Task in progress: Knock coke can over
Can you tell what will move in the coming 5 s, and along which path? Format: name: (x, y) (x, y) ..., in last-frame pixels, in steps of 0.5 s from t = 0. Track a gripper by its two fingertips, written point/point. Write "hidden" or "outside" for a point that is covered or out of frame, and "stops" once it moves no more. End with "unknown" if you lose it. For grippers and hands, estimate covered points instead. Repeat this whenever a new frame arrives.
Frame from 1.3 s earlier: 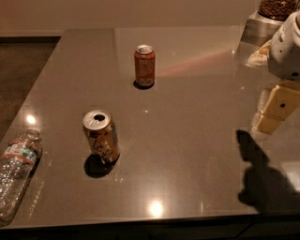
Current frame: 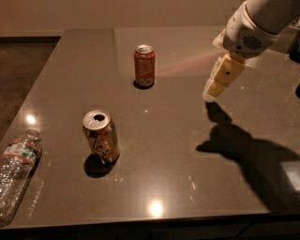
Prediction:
red coke can: (145, 66) (145, 66) (145, 66) (145, 66) (145, 66) (145, 66) (146, 66) (156, 65) (165, 67) (173, 72) (175, 77)
robot gripper: (209, 98)/(212, 77) (181, 86)/(187, 68) (152, 78)/(161, 61) (138, 75)/(148, 59) (133, 72)/(142, 59) (133, 69)/(139, 60) (135, 67)/(140, 60) (145, 66)/(149, 59) (155, 70)/(158, 61) (163, 76)/(165, 67) (165, 82)/(167, 73)

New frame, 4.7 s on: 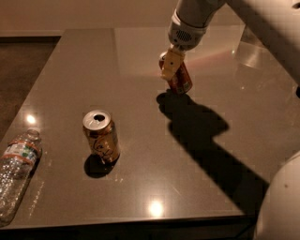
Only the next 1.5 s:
red coke can: (175, 74) (174, 79) (172, 83) (170, 87)
robot gripper: (165, 78)/(167, 68) (165, 84)/(166, 75) (164, 93)/(165, 80) (163, 102)/(164, 85)

